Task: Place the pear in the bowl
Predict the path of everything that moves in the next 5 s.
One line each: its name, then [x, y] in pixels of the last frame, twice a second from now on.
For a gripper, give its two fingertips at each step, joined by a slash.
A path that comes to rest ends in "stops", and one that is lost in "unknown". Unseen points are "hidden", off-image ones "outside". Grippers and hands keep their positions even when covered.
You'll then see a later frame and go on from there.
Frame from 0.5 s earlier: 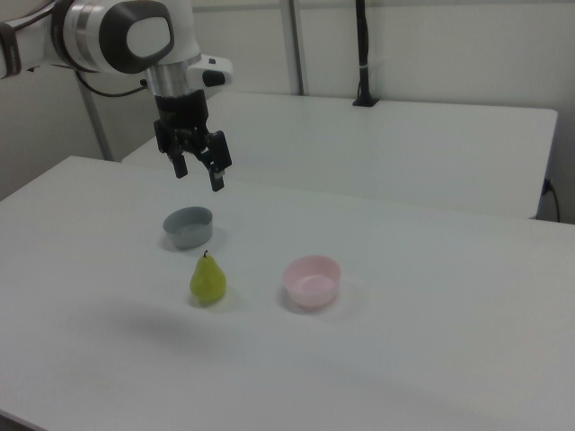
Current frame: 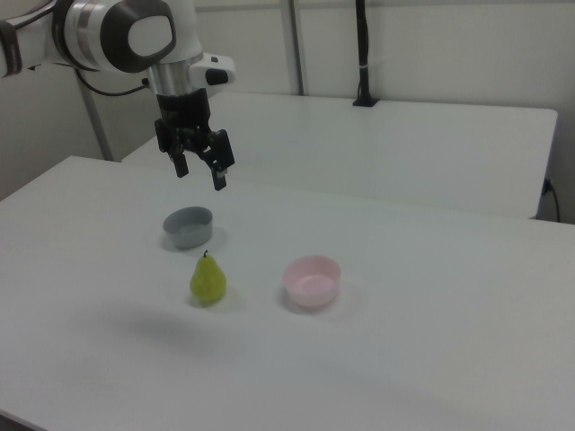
green pear: [208, 280] [208, 280] [208, 280] [208, 280] [208, 280] [208, 280] [203, 259] [198, 239] [204, 219] [240, 201] [271, 218]
gripper: [220, 188]/[186, 177] [218, 188]/[182, 177] [211, 199]/[173, 191] [213, 231]/[174, 225] [219, 262]/[181, 259] [221, 282]/[184, 282] [223, 286]/[189, 286] [222, 284]/[193, 284] [209, 217]/[178, 217] [246, 209]/[214, 207] [312, 227]/[279, 225]

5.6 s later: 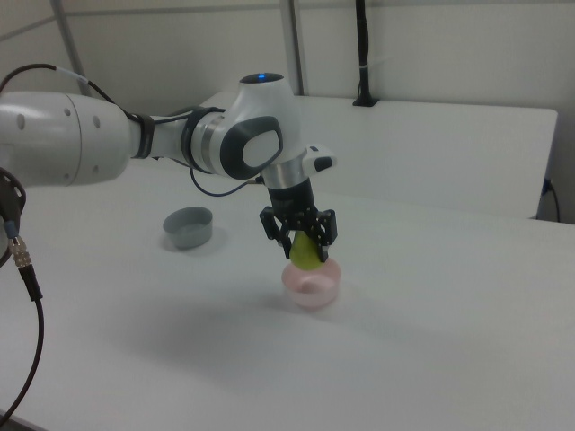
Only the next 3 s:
green pear: [306, 249] [310, 264] [313, 277] stops
gripper: [323, 260]/[292, 257] [329, 278]/[299, 276] [333, 280]/[293, 277] [334, 258]/[293, 256] [323, 211]/[284, 206] [240, 179]/[200, 174] [201, 178]/[164, 170]

